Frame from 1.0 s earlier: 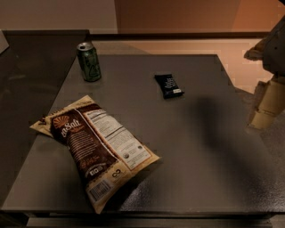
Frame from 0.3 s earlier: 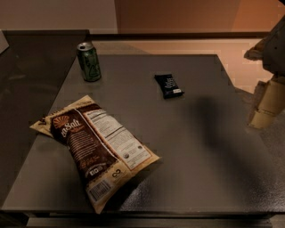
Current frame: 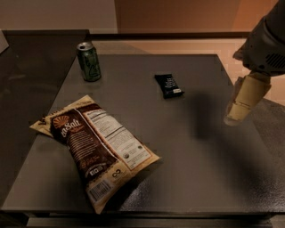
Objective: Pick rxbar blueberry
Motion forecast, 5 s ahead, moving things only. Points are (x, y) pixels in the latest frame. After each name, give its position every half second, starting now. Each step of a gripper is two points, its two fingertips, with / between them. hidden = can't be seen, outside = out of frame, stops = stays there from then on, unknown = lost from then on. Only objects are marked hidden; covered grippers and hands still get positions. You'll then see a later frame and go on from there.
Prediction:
robot gripper: (230, 122)/(234, 56) (206, 112)/(220, 57) (187, 102)/(209, 58) (172, 94)/(202, 60) (162, 91)/(201, 63) (155, 89)/(202, 67) (153, 90)/(203, 73) (150, 92)/(200, 77) (147, 93)/(197, 77) (153, 93)/(188, 83) (158, 91)/(181, 85)

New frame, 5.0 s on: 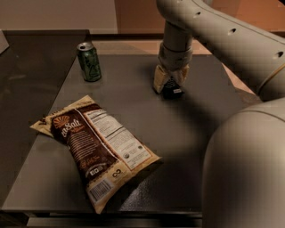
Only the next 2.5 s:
dark blue rxbar snack bar: (169, 86) (170, 86) (171, 80) (174, 71) (178, 63) (180, 57)
robot gripper: (158, 91)/(181, 85) (161, 90)/(179, 85) (165, 84)/(180, 79) (168, 76)/(183, 71) (172, 69)/(187, 63) (175, 64)/(189, 57)

